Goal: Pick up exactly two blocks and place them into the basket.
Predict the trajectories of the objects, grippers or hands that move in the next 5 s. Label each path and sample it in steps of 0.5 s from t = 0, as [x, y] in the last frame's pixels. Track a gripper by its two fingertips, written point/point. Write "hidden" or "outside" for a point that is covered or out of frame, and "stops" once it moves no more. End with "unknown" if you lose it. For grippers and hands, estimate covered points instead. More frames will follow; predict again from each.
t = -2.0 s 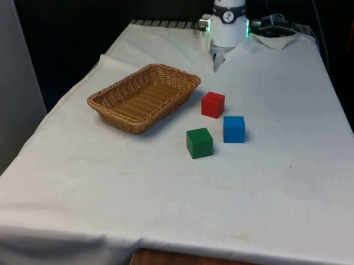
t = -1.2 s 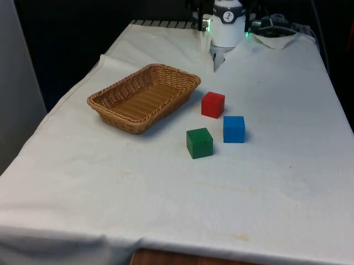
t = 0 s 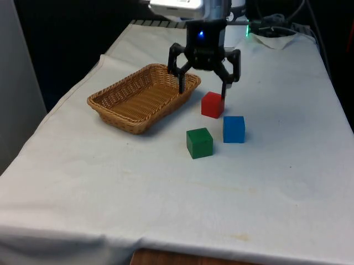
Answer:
green block: [200, 143] [200, 143] [200, 143] [200, 143] [200, 143] [200, 143] [199, 143] [199, 143] [198, 134] [197, 118] [195, 102]
black two-finger gripper: [181, 93]/[222, 98] [176, 107]/[216, 114] [179, 124]/[218, 131] [180, 133]/[217, 141] [182, 138]/[219, 146] [182, 140]/[219, 148] [183, 141]/[216, 148] [183, 142]/[214, 148] [183, 133]/[213, 139] [181, 117]/[211, 123] [179, 102]/[210, 107]

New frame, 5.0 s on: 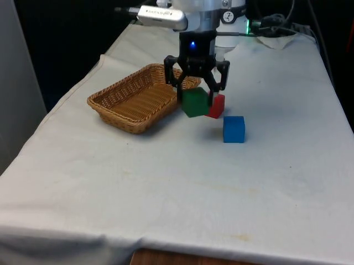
green block: [195, 102] [184, 92] [163, 88] [143, 86] [138, 94] [137, 103] [138, 107] stops
black two-finger gripper: [179, 102]/[210, 107] [168, 92]/[199, 95] [148, 87]/[178, 92] [128, 85]/[157, 90] [124, 94]/[151, 98] [122, 101]/[151, 104] [120, 97]/[153, 101] [120, 84]/[155, 88] [130, 73]/[167, 75] [149, 71]/[187, 72] [168, 75]/[208, 76]

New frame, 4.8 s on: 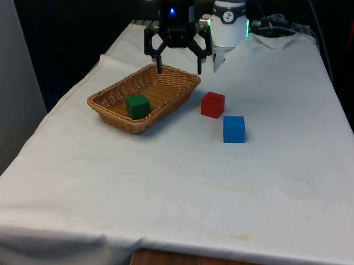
blue block: [234, 129] [234, 129] [234, 129] [234, 129] [234, 129] [234, 129] [233, 129] [230, 124] [226, 112] [217, 96] [205, 85]
black two-finger gripper: [160, 73]/[199, 74] [181, 78]/[221, 80] [197, 91]/[238, 93] [214, 104]/[254, 105] [220, 115]/[260, 116] [217, 123]/[256, 125] [216, 129]/[249, 130] [219, 126]/[243, 127] [214, 114]/[238, 115] [205, 98]/[229, 99] [193, 86]/[217, 87]

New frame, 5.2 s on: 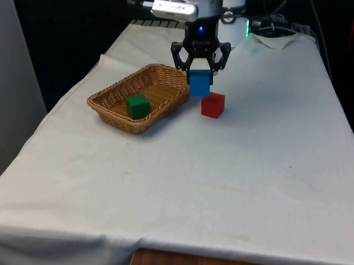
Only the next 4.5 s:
blue block: [200, 83] [190, 77] [180, 71] [168, 74] [161, 81] [161, 87] stops
black two-finger gripper: [188, 84]/[211, 84] [179, 78]/[201, 78] [170, 73]/[191, 73] [158, 75]/[179, 75] [149, 80]/[172, 80] [146, 82]/[176, 82] [145, 75]/[178, 75] [153, 64]/[187, 63] [163, 56]/[199, 56] [168, 52]/[205, 53]

